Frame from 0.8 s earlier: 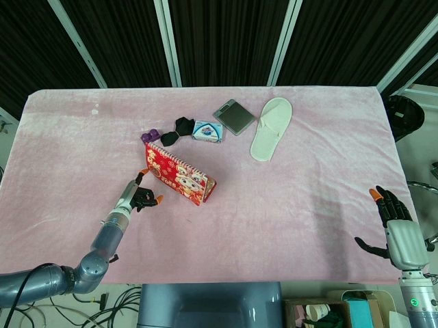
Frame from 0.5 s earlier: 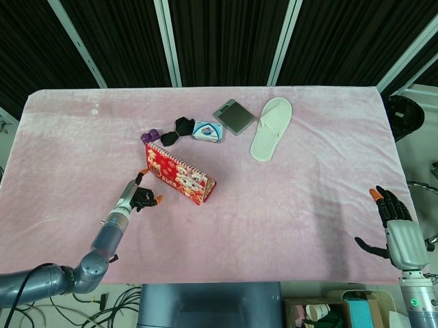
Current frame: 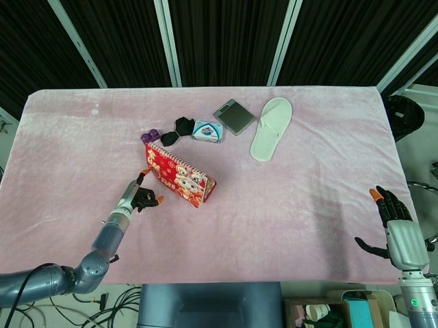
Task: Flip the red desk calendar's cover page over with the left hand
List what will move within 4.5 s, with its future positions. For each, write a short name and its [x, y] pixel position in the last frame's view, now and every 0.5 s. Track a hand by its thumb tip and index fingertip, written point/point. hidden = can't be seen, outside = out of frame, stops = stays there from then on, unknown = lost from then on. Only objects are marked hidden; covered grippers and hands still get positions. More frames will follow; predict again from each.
red desk calendar: [180, 174] [180, 175] [181, 176] [173, 172] [177, 161] [185, 152] [188, 155] stops
left robot hand: [163, 196]/[149, 169] [165, 197]/[152, 170] [177, 208]/[164, 176] [185, 205]/[166, 178] [188, 185]/[184, 153] [183, 177]/[191, 135] [170, 182]/[181, 136] [166, 181]/[176, 133] [142, 195]/[147, 144] [103, 219]/[103, 169]

